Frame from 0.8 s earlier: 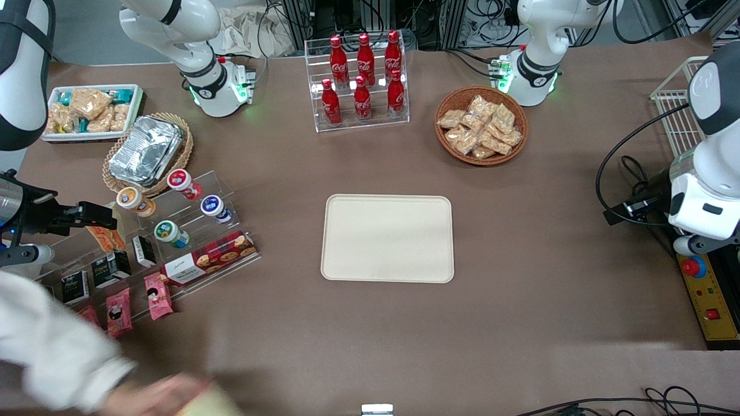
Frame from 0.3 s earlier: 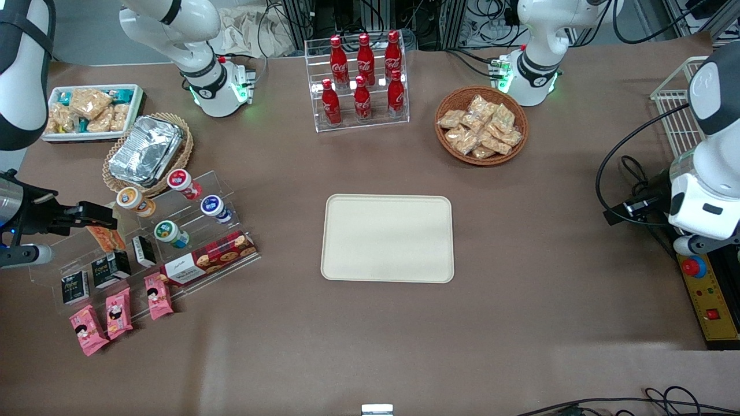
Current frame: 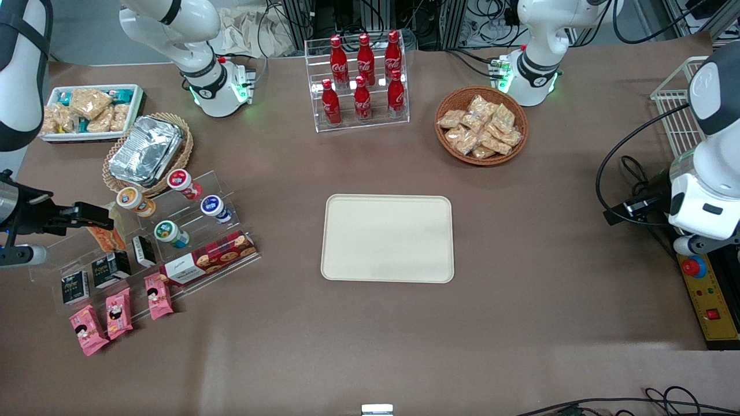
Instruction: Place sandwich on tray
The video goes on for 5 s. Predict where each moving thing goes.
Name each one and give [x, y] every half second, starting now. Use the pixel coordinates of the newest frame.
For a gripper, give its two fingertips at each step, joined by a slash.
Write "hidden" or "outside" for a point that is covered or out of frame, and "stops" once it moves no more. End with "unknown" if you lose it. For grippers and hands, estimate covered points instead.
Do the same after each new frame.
wrapped triangular sandwich: [105, 228] [105, 228] [105, 228] [105, 228] [105, 228] [105, 228] [105, 228] [105, 228] [102, 229] [86, 233] [133, 236]
gripper: [68, 230]/[112, 225] [58, 230]/[101, 225] [41, 219]/[82, 212] [47, 221]/[85, 204] [62, 228]/[98, 212] [80, 232]/[113, 216] [83, 231]/[116, 215] [86, 229]/[118, 215] [92, 227]/[111, 218] [72, 227]/[85, 221] [96, 234]/[109, 224]

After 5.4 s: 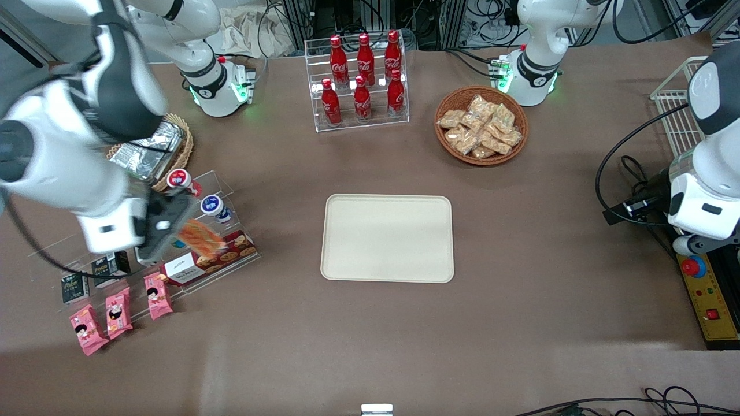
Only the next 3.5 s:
wrapped triangular sandwich: [200, 237] [317, 239] [362, 242] [366, 257] stops
gripper: [183, 235]/[193, 222] [300, 239]/[305, 226] [359, 235]/[362, 226] [359, 261]/[362, 253] [364, 262]/[369, 245] [362, 269]/[372, 240] [309, 274]/[330, 244] [230, 258]/[261, 231]

